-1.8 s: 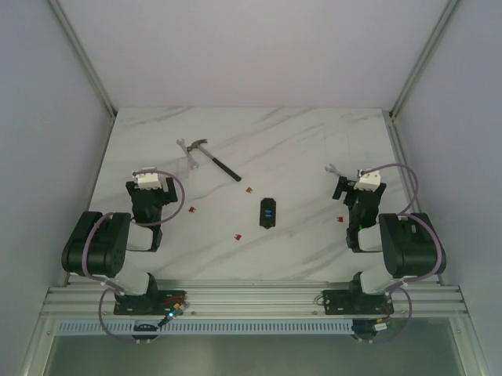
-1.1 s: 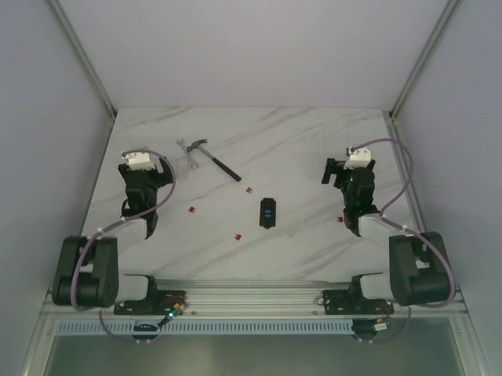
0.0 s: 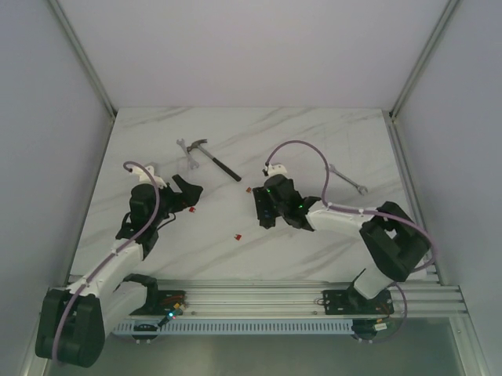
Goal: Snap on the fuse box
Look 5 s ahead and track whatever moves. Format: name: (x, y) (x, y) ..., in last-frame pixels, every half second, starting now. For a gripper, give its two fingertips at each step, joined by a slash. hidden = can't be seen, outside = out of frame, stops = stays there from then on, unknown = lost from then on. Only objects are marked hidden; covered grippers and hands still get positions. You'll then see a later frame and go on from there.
black fuse box: (267, 213) (265, 214) (260, 216) (260, 215) (261, 213) (262, 213) (256, 216) (246, 223) stops
left gripper: (175, 175)/(202, 188) (177, 174)/(205, 188) (178, 174)/(206, 189) (182, 173)/(210, 188) (199, 177)/(224, 196) (215, 183)/(237, 206) (217, 185)/(239, 209) (220, 186)/(241, 211) (224, 184)/(241, 210) stops
right gripper: (260, 219)/(275, 219) (254, 216)/(269, 227) (242, 216)/(260, 234) (244, 215)/(267, 232) (262, 211)/(279, 219) (273, 208)/(285, 209) (264, 209)/(277, 211) (253, 213)/(265, 213) (259, 209)/(273, 209) (303, 210)/(321, 220) (329, 212)/(348, 226)

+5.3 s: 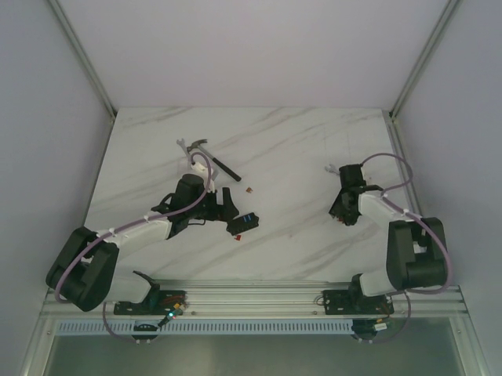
small red fuse: (340, 219) (332, 215) (330, 215) (330, 216) (329, 216) (329, 216) (329, 216) (328, 216) (314, 211) hidden hidden
left gripper: (226, 187)/(239, 213) (227, 186)/(239, 212) (227, 186)/(239, 211) (226, 186)/(239, 211) (226, 186)/(239, 212) (226, 186)/(238, 212) (226, 186)/(238, 212) (226, 187)/(239, 213) (219, 187)/(238, 209) (234, 198)/(241, 200) (242, 187)/(249, 191)
right gripper: (331, 213)/(347, 225) (322, 207)/(338, 214) (319, 210)/(338, 212) (317, 216)/(335, 216) (319, 217)/(334, 219) (322, 215)/(334, 218) (323, 215)/(333, 217) (324, 215)/(331, 216) (311, 209)/(317, 211) (280, 186)/(285, 190) (265, 179)/(269, 182)

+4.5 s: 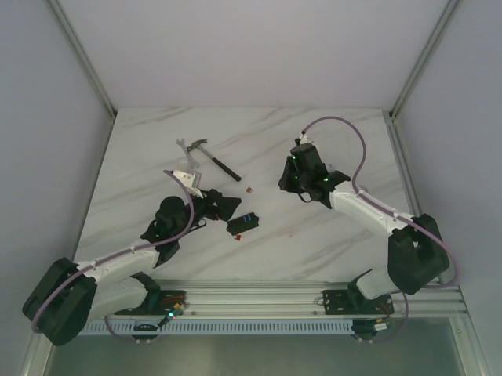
left gripper: (235, 197)/(242, 200) (242, 187)/(249, 190) (249, 178)/(256, 183) (253, 179)/(256, 182) (253, 179)/(256, 182) (251, 179)/(254, 182) (246, 180)/(253, 184) (244, 181)/(253, 186) (246, 181)/(253, 185) stops
right gripper: (279, 186)/(284, 190) (264, 178)/(268, 182) (252, 172)/(256, 177) (251, 173)/(255, 178) (250, 174)/(254, 179) (249, 174)/(253, 179) stops

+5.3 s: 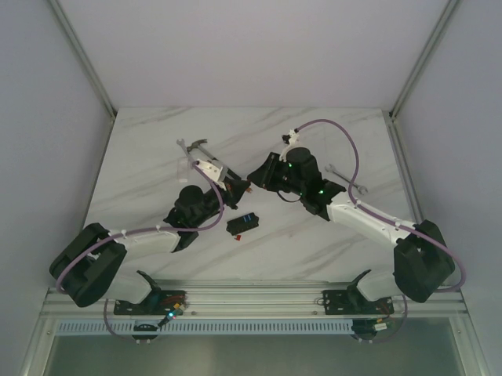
small red fuse: (249, 181) (249, 181) (249, 190) (253, 197) (255, 197) (256, 197) (255, 196) (253, 195) hidden hidden hidden
left gripper: (249, 181)/(250, 183) (249, 182)/(250, 184) (247, 190)/(249, 193) (252, 197)/(253, 201) (254, 197)/(256, 201) (255, 198)/(257, 202) (243, 194)/(251, 203) (210, 187)/(233, 205) (213, 195)/(230, 219) (218, 197)/(232, 224) (219, 196)/(232, 223)
right gripper: (247, 177)/(250, 181) (250, 175)/(263, 186) (260, 189)/(281, 198) (261, 185)/(261, 197) (257, 193)/(259, 200) (256, 195)/(258, 199) (255, 195)/(257, 199) (253, 195)/(255, 199) (255, 207)/(259, 210) (253, 211)/(256, 214) (251, 216)/(254, 217)

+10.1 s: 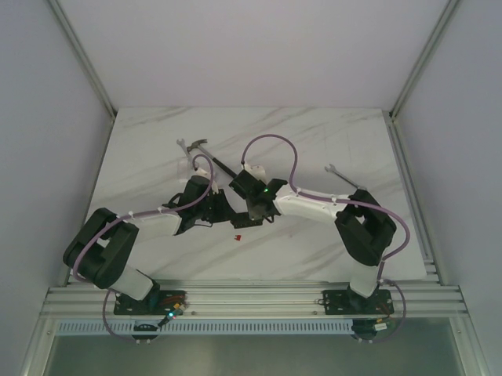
black fuse box: (247, 220) (247, 220) (247, 220) (247, 220) (247, 220) (248, 220) (248, 220) (249, 220) (249, 220) (249, 219) (258, 215)
right gripper: (251, 218)/(255, 219) (252, 217)/(256, 219) (252, 217)/(256, 218) (252, 216)/(256, 218) (252, 216)/(256, 218) (252, 216)/(256, 218) (253, 216)/(257, 217) (254, 216)/(259, 217) (254, 216)/(260, 216) (254, 215)/(262, 214) (263, 211)/(272, 209)

